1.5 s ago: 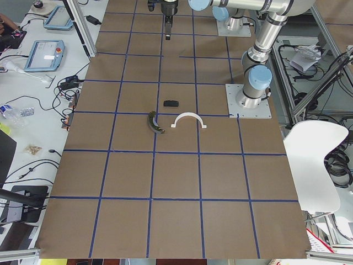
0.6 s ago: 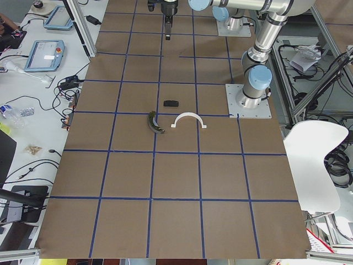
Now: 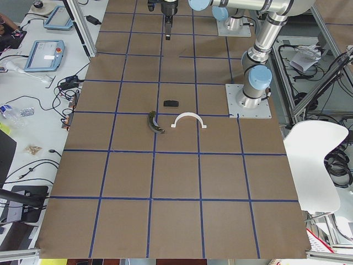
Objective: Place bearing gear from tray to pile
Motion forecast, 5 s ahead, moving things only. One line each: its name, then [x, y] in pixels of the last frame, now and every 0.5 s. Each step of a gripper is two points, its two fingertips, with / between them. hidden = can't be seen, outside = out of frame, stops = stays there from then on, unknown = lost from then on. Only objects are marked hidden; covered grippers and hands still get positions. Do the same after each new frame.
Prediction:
robot's right gripper: outside outside outside outside outside outside outside [162, 13]/[163, 11] [169, 33]/[169, 31] [174, 51]/[175, 49] [172, 54]/[173, 51]

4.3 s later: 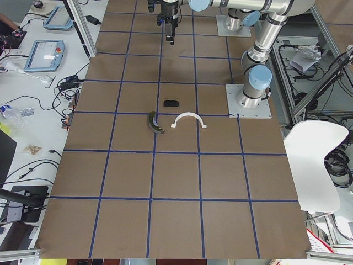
small black bearing gear: [172, 43] [171, 49] [169, 54] [168, 57] stops
robot's left gripper: [168, 41]/[169, 30] [168, 41]/[169, 30] [169, 42]/[169, 30] [166, 50]/[166, 38] [167, 60]/[166, 49] [168, 62]/[167, 52] stops
robot's right gripper: [173, 43]/[174, 41] [174, 55]/[174, 53] [168, 45]/[170, 38] [164, 13]/[163, 5] outside outside outside outside outside outside outside

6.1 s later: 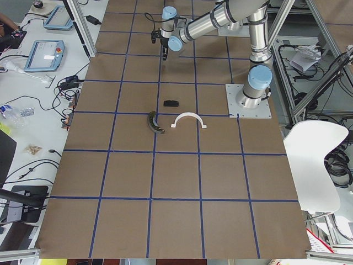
small black bearing gear: [165, 57] [164, 67] [162, 78] [162, 93] [164, 100] [167, 108] stops
robot's left gripper: [165, 59]/[165, 57] [163, 67]/[163, 65] [164, 81]/[164, 79] [163, 95]/[163, 93] [166, 106]/[166, 103] [168, 110]/[168, 107] [168, 112]/[168, 104] [166, 108]/[167, 96] [163, 92]/[163, 81] [166, 72]/[165, 61] [170, 53]/[170, 42]
robot's right gripper: outside outside outside outside outside outside outside outside outside [161, 6]/[160, 5] [165, 30]/[164, 29]

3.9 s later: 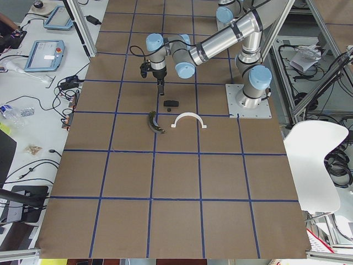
small black bearing gear: hidden hidden hidden [170, 44] [172, 50] [174, 55] [175, 59] stops
robot's left gripper: [163, 96]/[164, 85] [165, 79]/[164, 68] [169, 57]/[169, 46] [173, 48]/[173, 38] [173, 45]/[172, 33] [170, 44]/[169, 32] [170, 46]/[169, 35] [168, 59]/[167, 48] [171, 61]/[169, 51] [172, 60]/[171, 51] [173, 61]/[173, 53]
robot's right gripper: outside [161, 0]/outside [163, 25]/[162, 23] [172, 44]/[171, 42] [177, 53]/[176, 51] [169, 48]/[167, 41] [158, 18]/[155, 10] outside outside outside outside

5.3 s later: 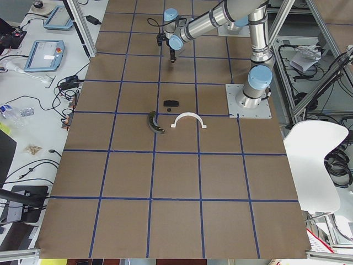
small black bearing gear: [175, 59] [175, 59] [175, 59] [174, 60] [171, 68] [167, 75] [168, 85] [172, 98] [176, 108] stops
robot's left gripper: [173, 62]/[173, 53] [173, 61]/[173, 56] [173, 60]/[173, 58] [173, 59]/[173, 58] [170, 60]/[170, 59] [166, 72]/[166, 71] [165, 90]/[165, 89] [173, 105]/[174, 103] [176, 110]/[176, 108] [176, 109]/[176, 107] [175, 111]/[176, 103]

